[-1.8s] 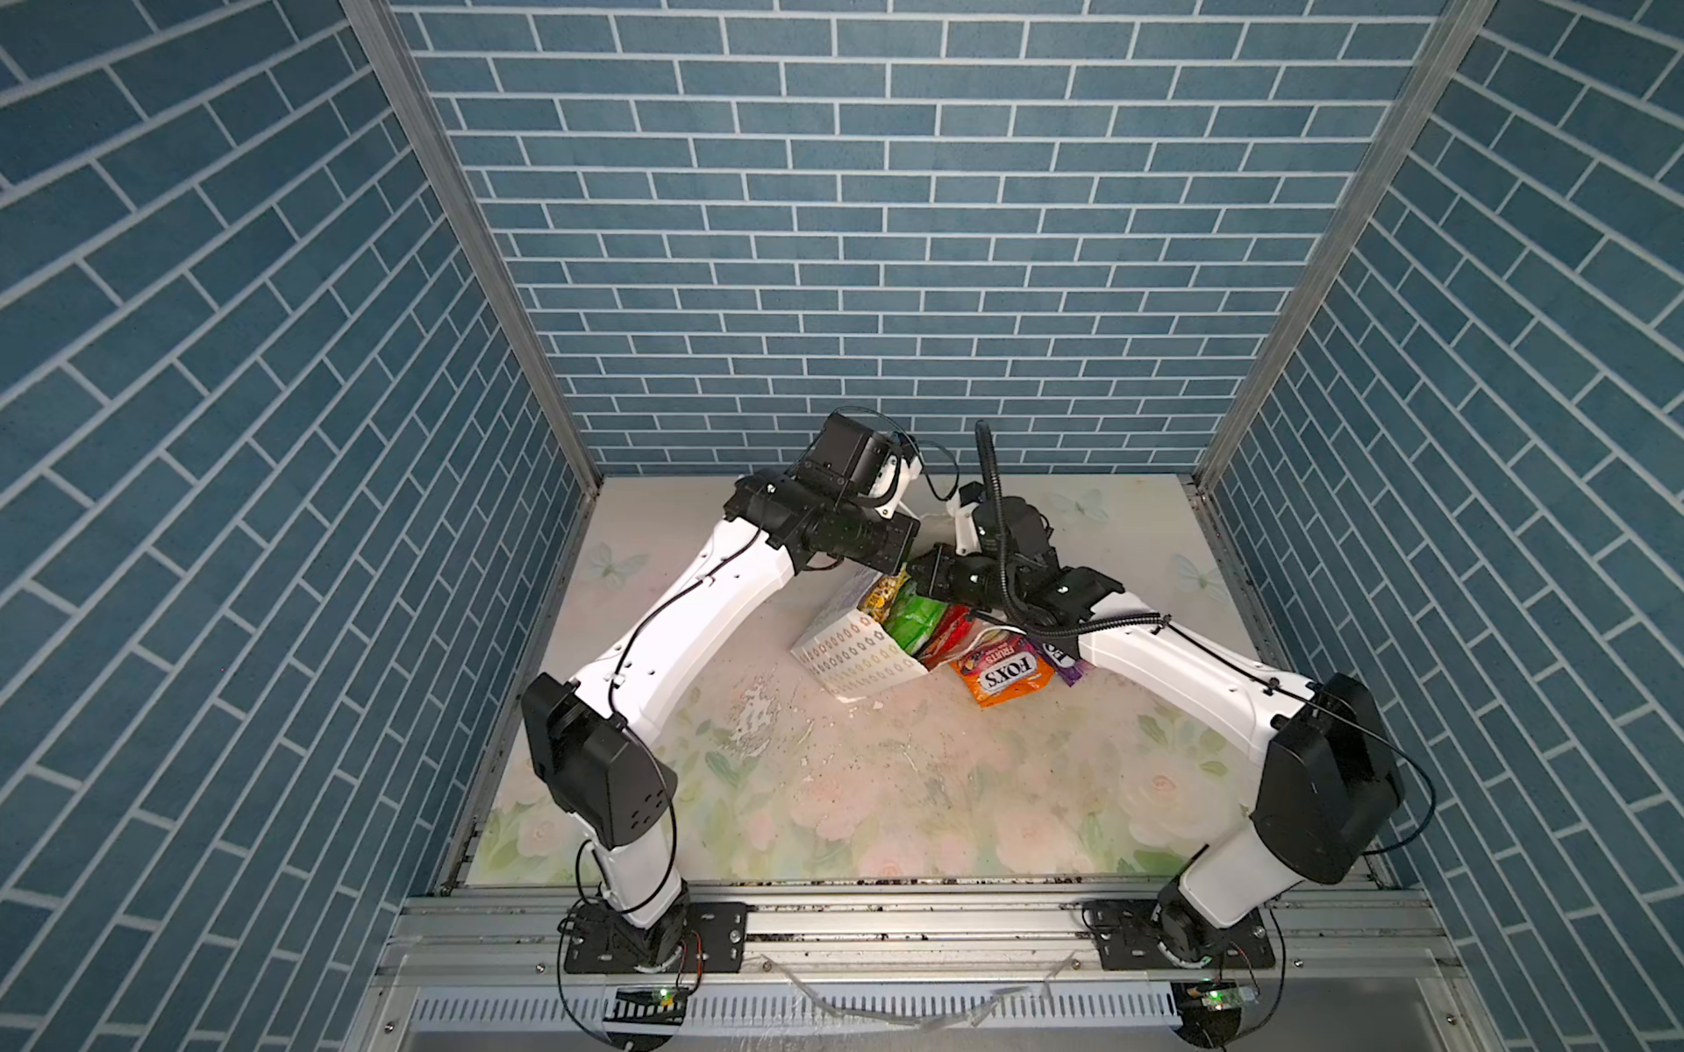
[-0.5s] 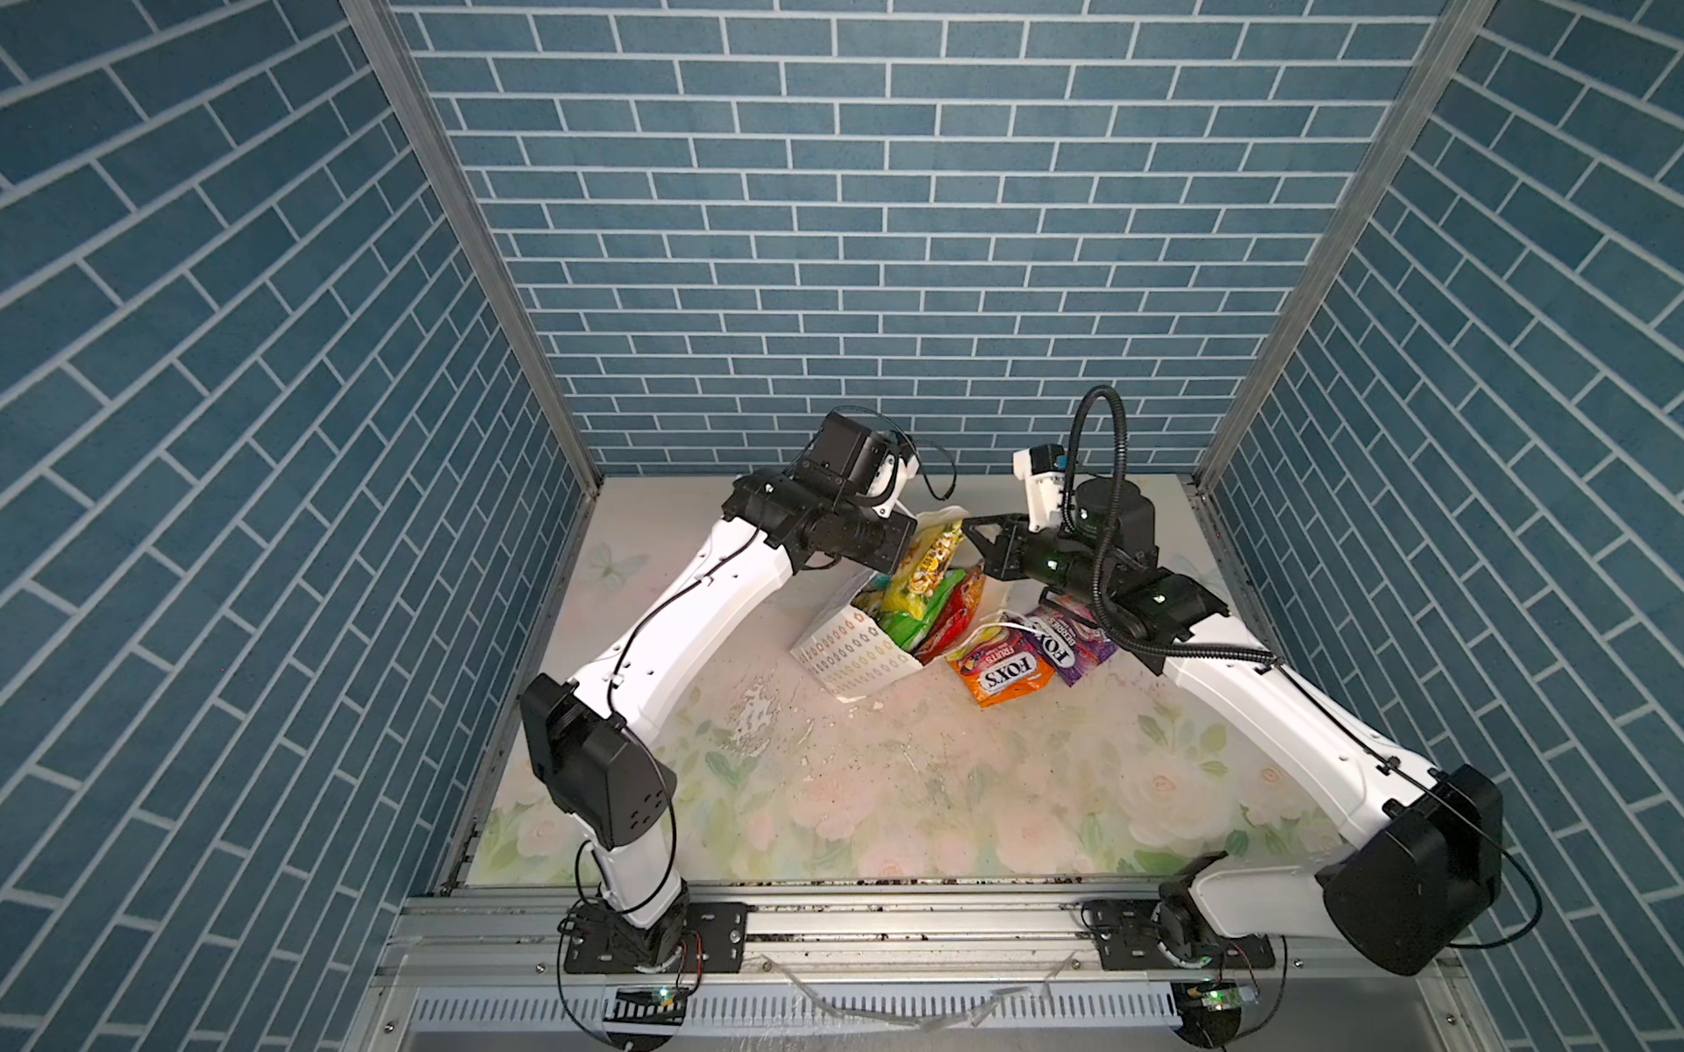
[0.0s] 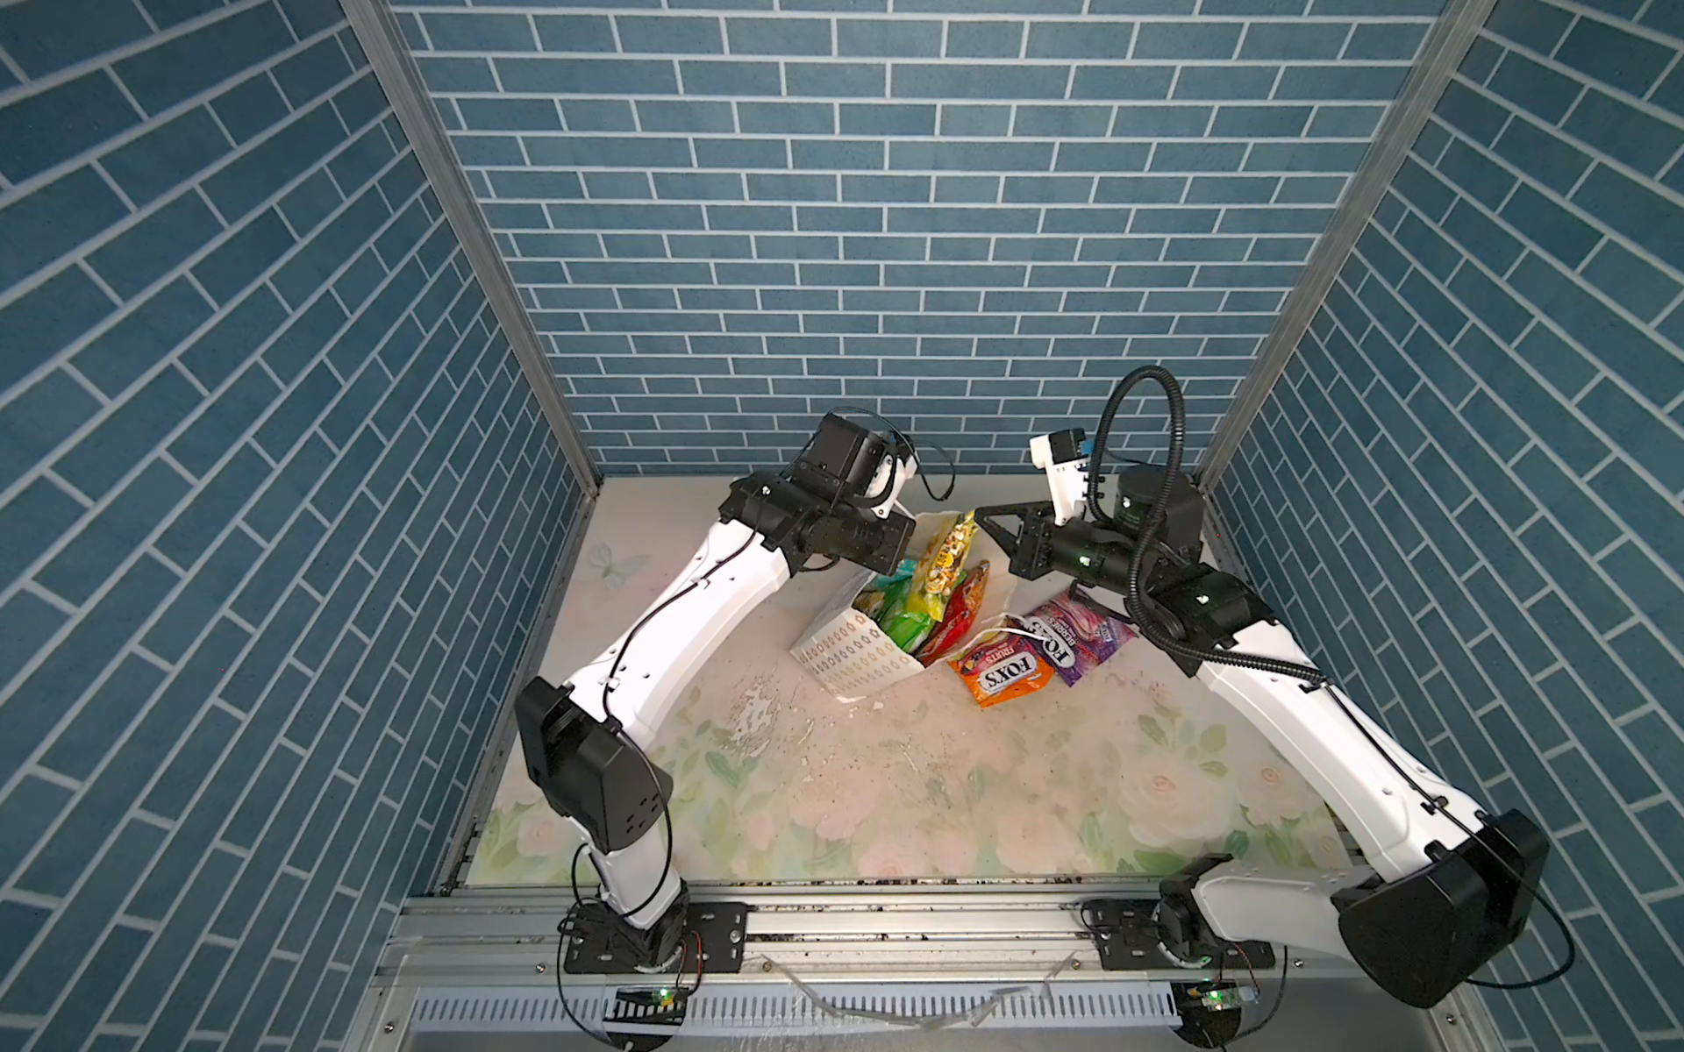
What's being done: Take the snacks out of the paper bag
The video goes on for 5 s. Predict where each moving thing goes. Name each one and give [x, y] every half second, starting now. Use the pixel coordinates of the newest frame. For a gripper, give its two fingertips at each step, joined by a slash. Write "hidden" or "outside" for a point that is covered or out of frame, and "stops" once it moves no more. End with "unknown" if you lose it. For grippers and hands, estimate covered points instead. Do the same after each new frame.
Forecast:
yellow snack packet: [942, 563] [981, 547] [1045, 521] [1077, 529] [1045, 560] [1029, 555] [1003, 540] [998, 556] [1007, 593] stops
robot's right gripper: [979, 513]/[979, 513] [1022, 498]/[1022, 498] [1087, 475]/[1087, 475] [1107, 488]/[1107, 488] [1054, 512]/[1054, 512] [1037, 517]/[1037, 517] [1022, 491]/[1022, 491] [1017, 566]/[1017, 566] [1049, 584]/[1049, 584] [1071, 583]/[1071, 583] [1074, 594]/[1078, 596]

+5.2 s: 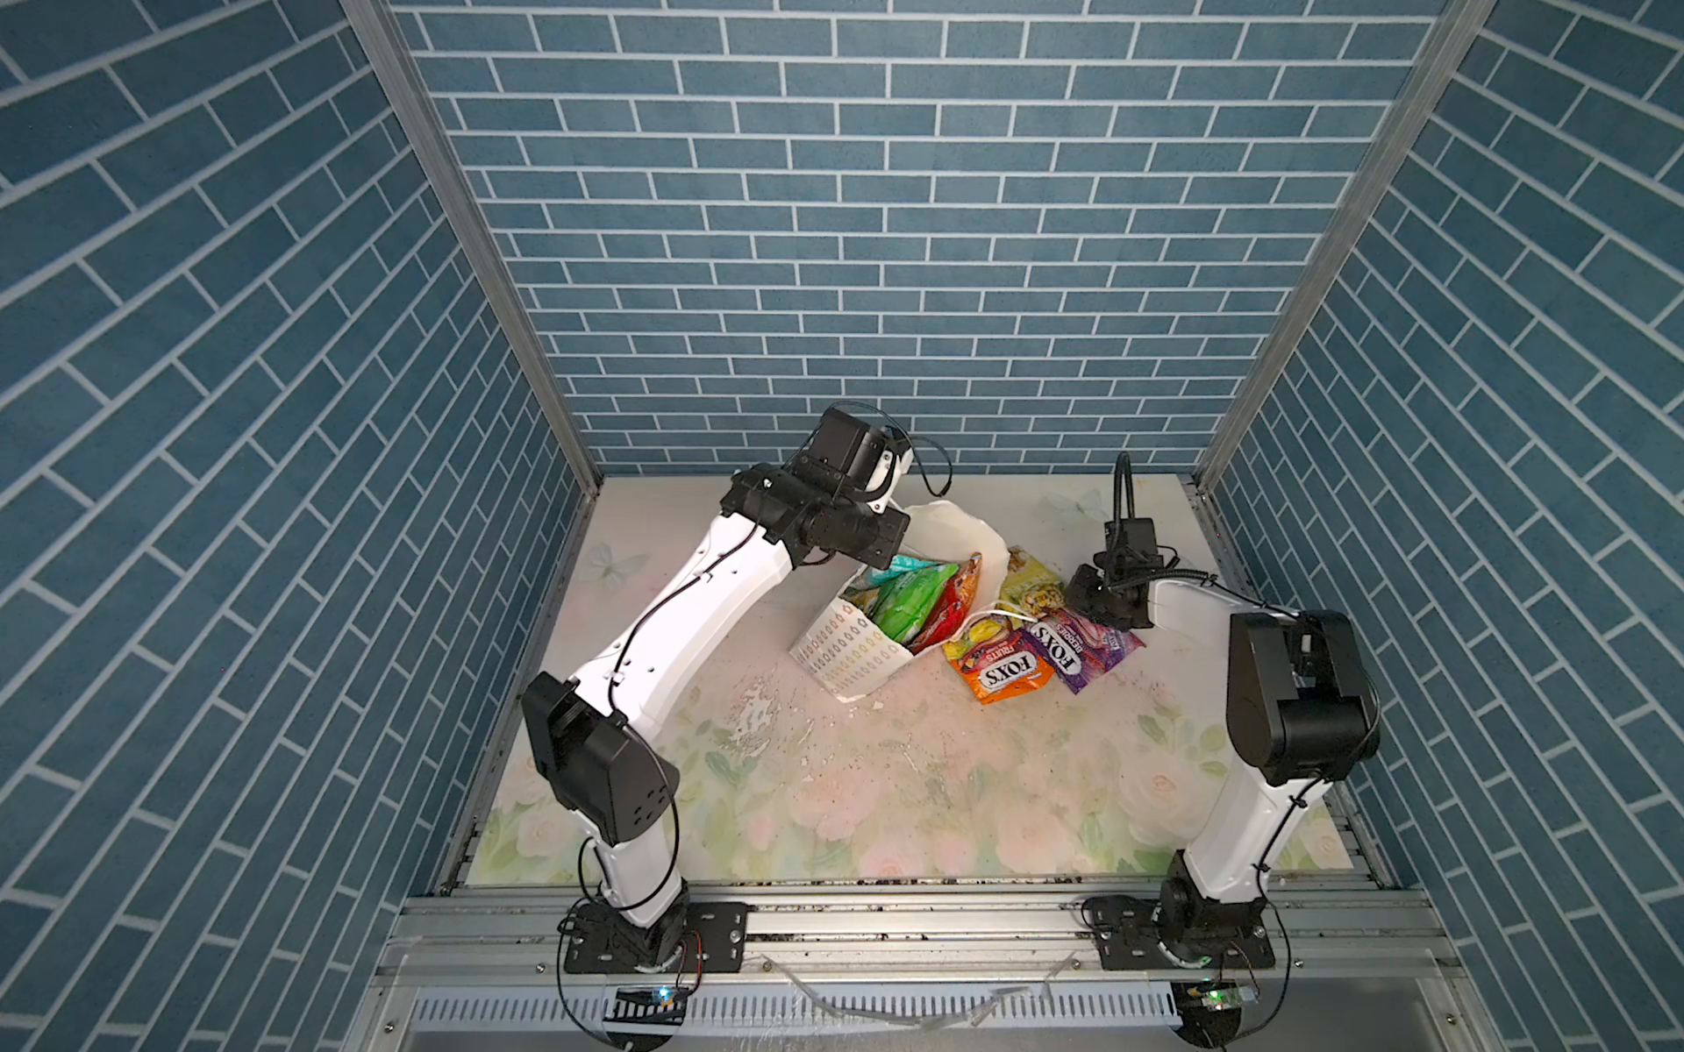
robot's right gripper: [1075, 599]/[1082, 602] [1095, 559]/[1104, 562] [1016, 516]/[1025, 515] [923, 569]/[931, 567] [922, 562]/[933, 559] [910, 566]/[924, 564] [901, 560]/[917, 555] [888, 558]/[904, 552] [897, 564]/[906, 561] stops

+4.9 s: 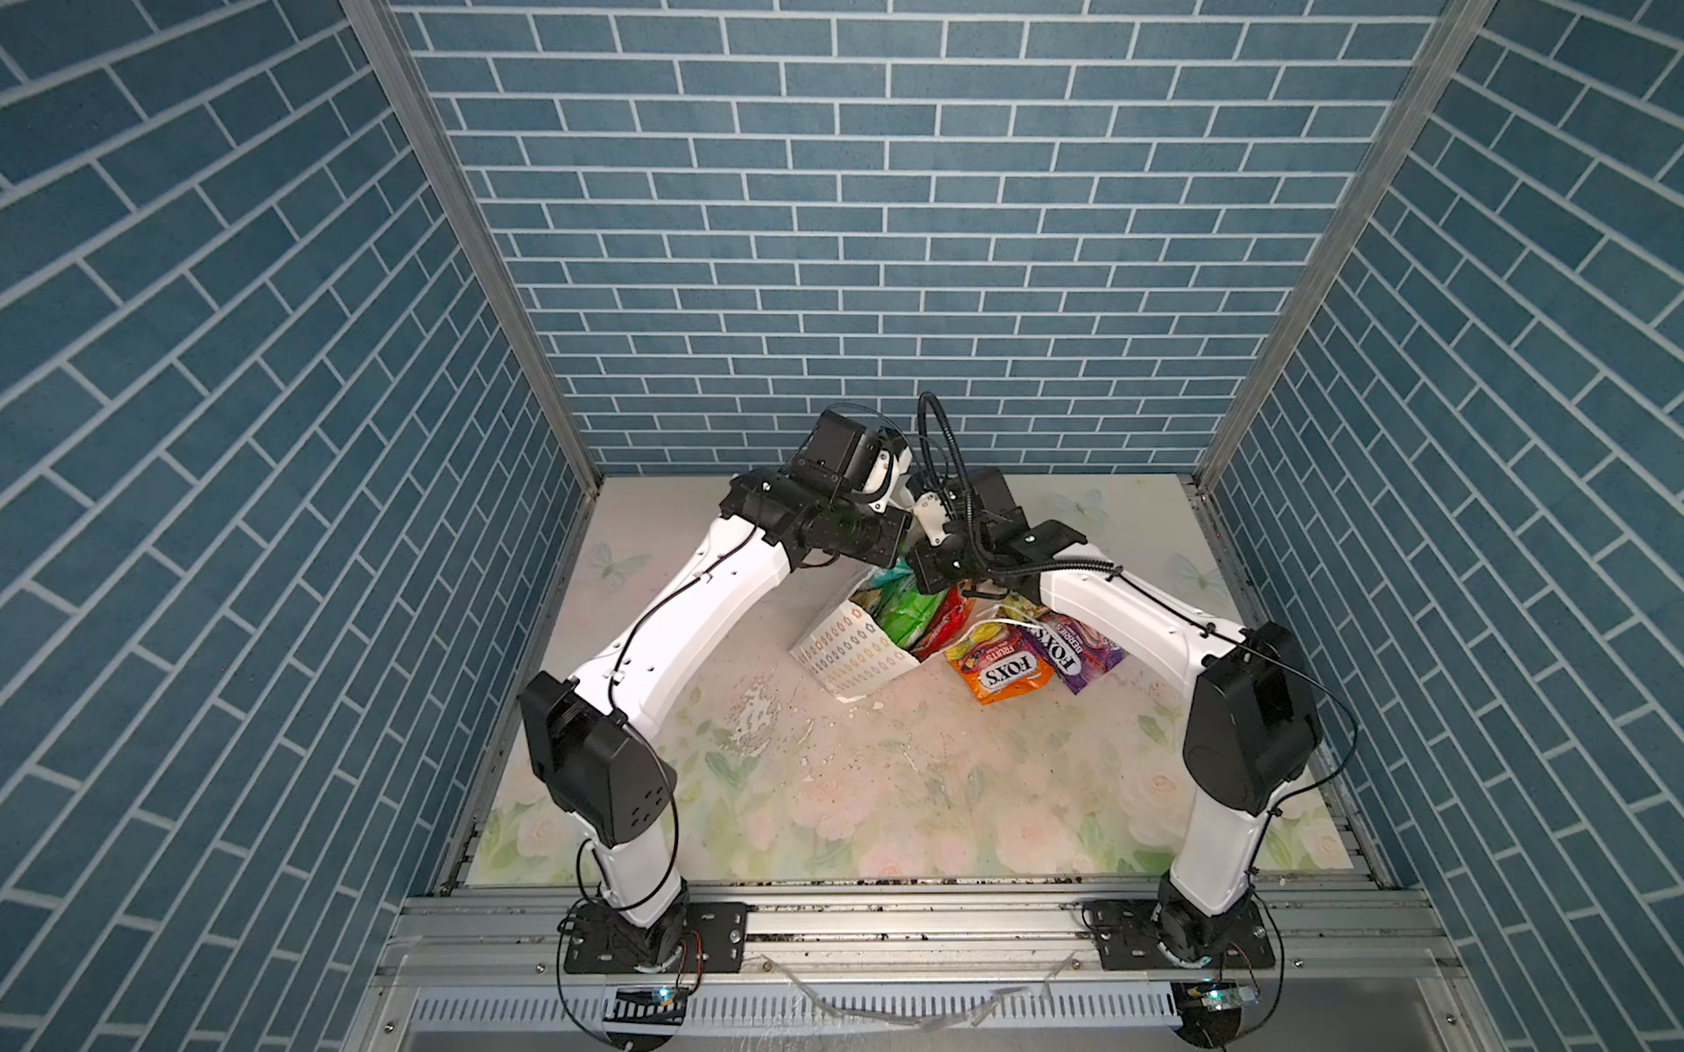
robot's left gripper: [898, 538]/[898, 538] [902, 540]/[902, 540] [904, 538]/[904, 538] [915, 542]/[915, 542] [930, 550]/[930, 550] stops
robot's right gripper: [906, 562]/[906, 562] [914, 561]/[914, 561] [914, 559]/[920, 557] [911, 545]/[917, 545] [927, 570]/[938, 576] [921, 568]/[934, 578] [935, 573]/[950, 583] [926, 585]/[941, 594] [913, 588]/[927, 600] [919, 578]/[936, 595] [915, 564]/[931, 581]

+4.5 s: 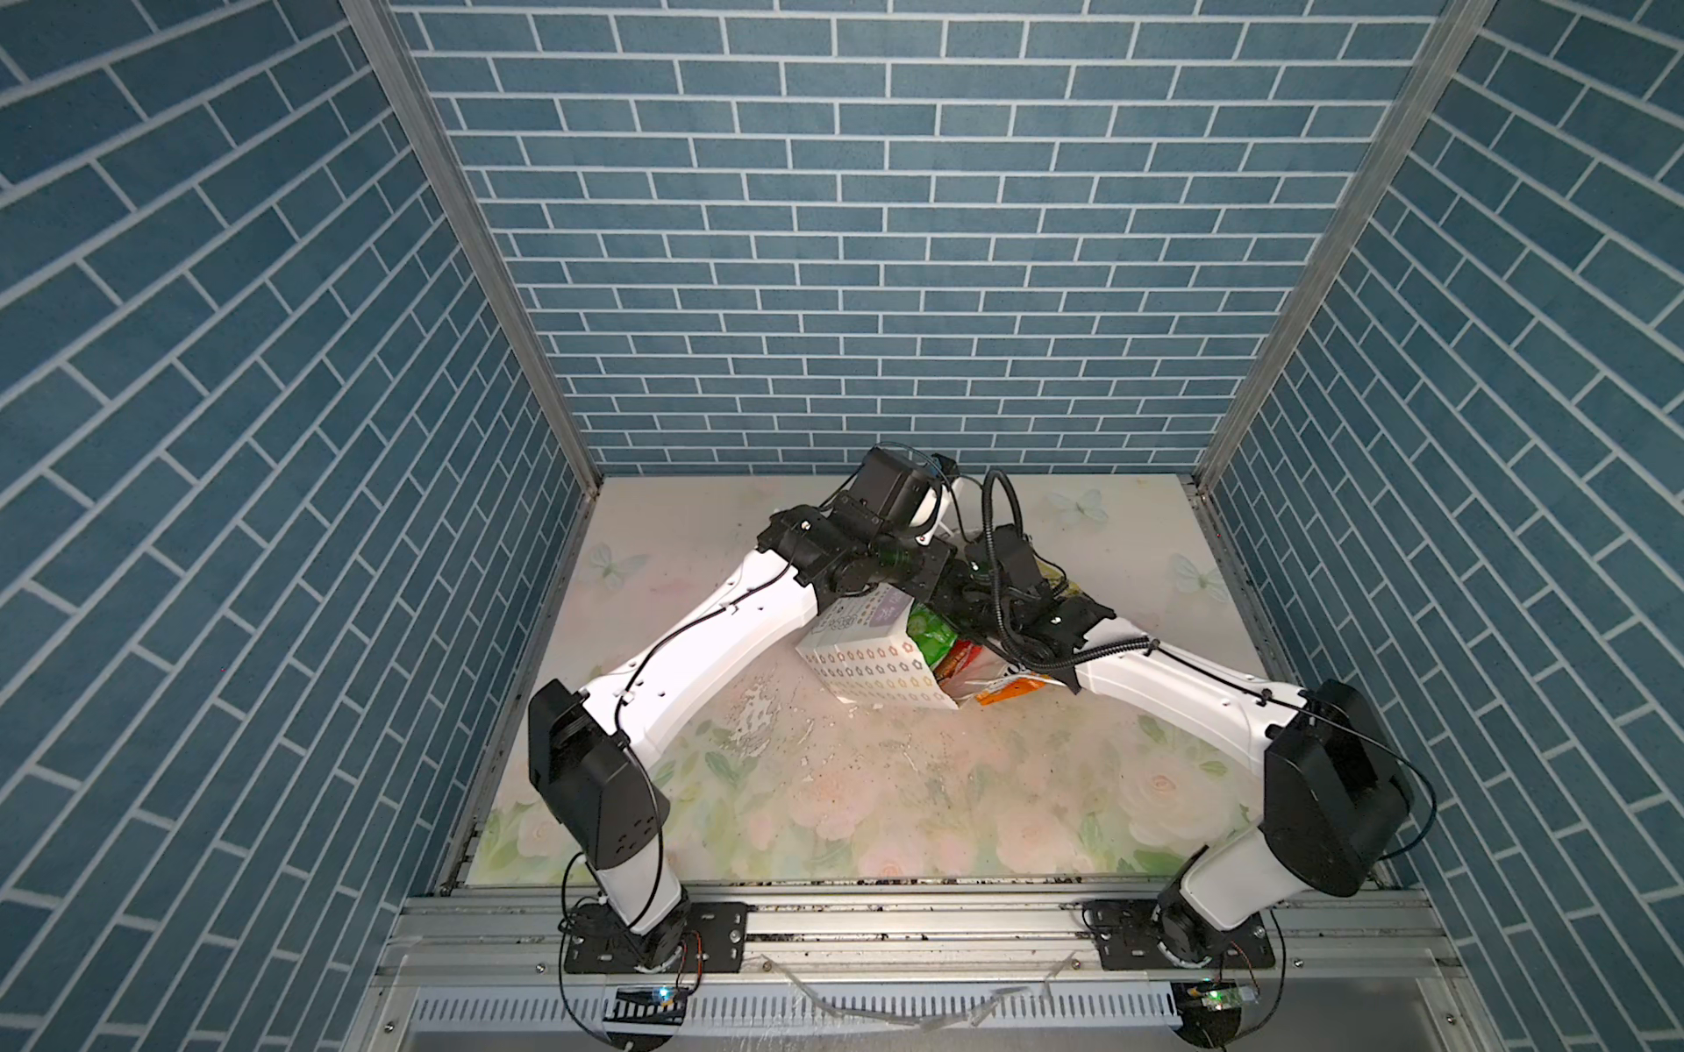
robot's right gripper: [919, 578]/[936, 595] [915, 564]/[931, 581] [909, 564]/[918, 575] [914, 571]/[914, 571] [925, 552]/[925, 552] [946, 569]/[948, 570] [954, 599]/[960, 601] [949, 613]/[960, 617] [948, 615]/[948, 615] [952, 603]/[952, 603] [959, 594]/[959, 594]

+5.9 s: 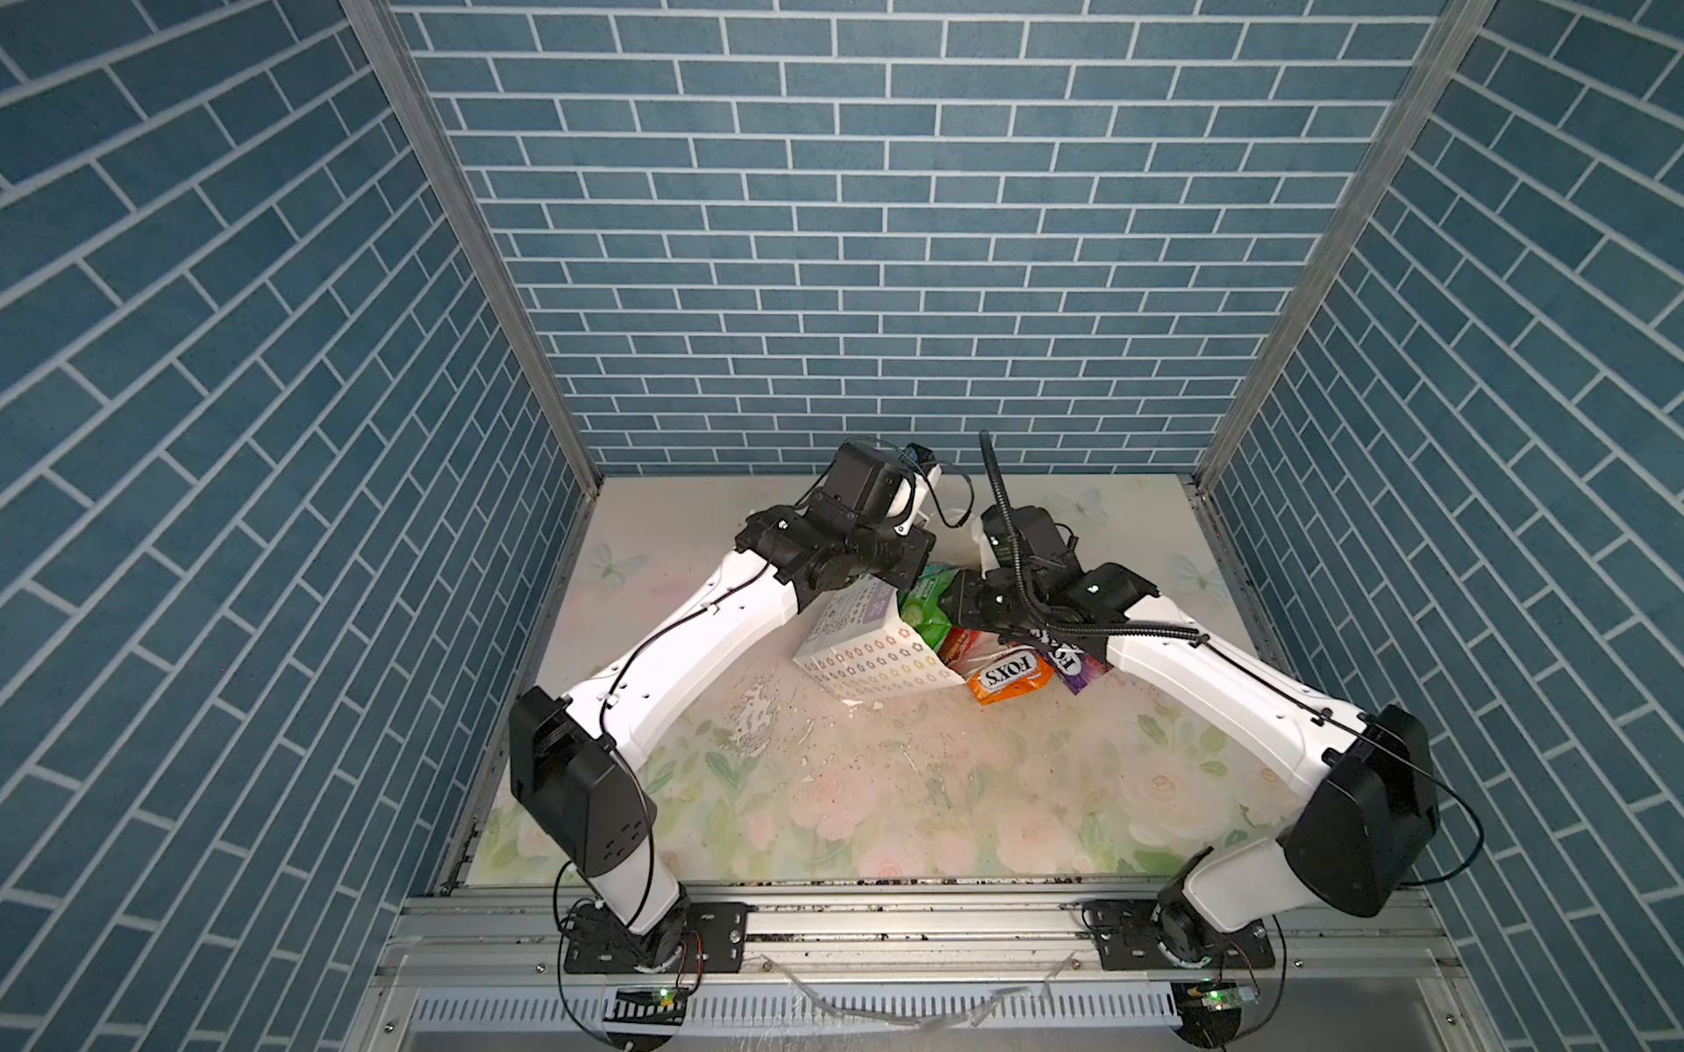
green chip bag: [929, 608] [924, 608] [925, 606] [932, 602] [941, 596] [950, 590] [966, 579] [983, 567] [1028, 534] [1106, 519] [1162, 577]
robot's right gripper: [941, 600]/[959, 603] [931, 609]/[950, 613] [942, 608]/[942, 608] [953, 588]/[953, 588] [970, 575]/[970, 575] [976, 566]/[976, 566] [991, 545]/[991, 545] [1008, 529]/[1008, 529] [1048, 492]/[1048, 492] [1143, 468]/[1143, 468] [1196, 522]/[1196, 522]

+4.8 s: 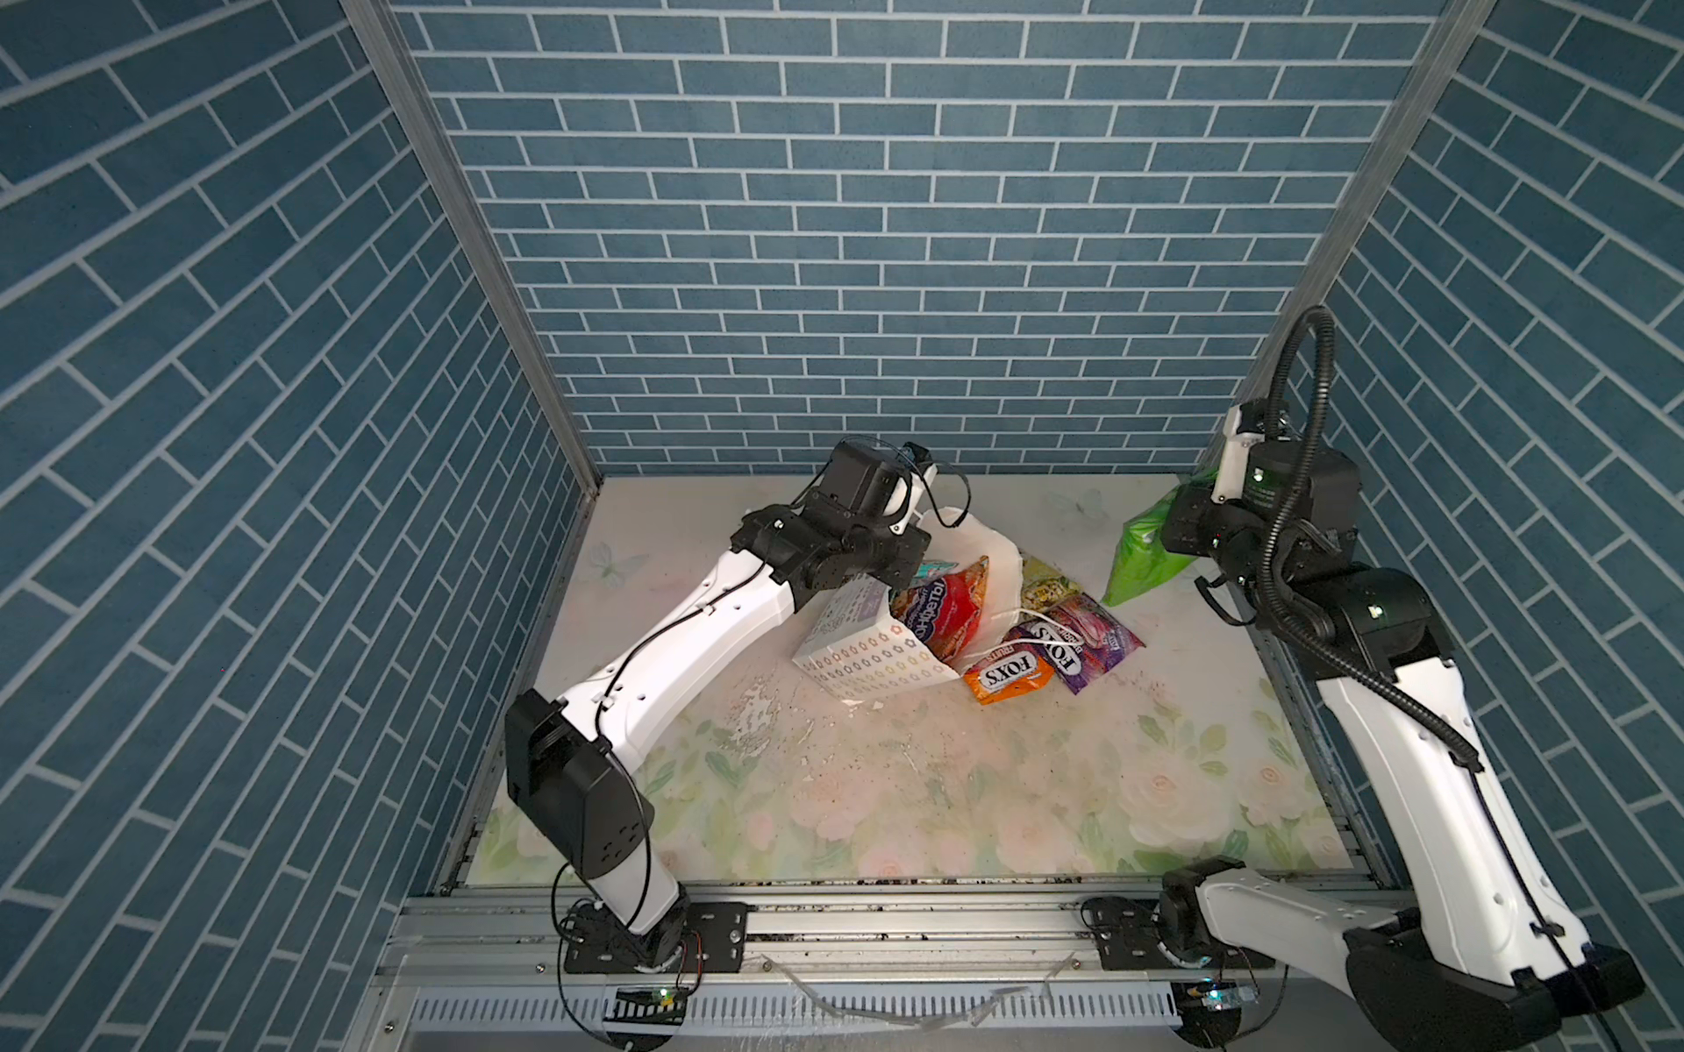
green chip bag: [1155, 544] [1173, 625] [1200, 702] [1168, 707] [1151, 707] [1126, 707] stops
robot's right gripper: [1194, 487]/[1194, 487] [1205, 573]/[1205, 573] [1216, 640]/[1216, 640] [1148, 645]/[1148, 645] [1100, 646]/[1112, 647] [1084, 622]/[1101, 626] [1060, 547]/[1076, 556] [1016, 549]/[1032, 557] [1007, 571]/[1025, 578] [1017, 575]/[1036, 582] [999, 585]/[1013, 590]

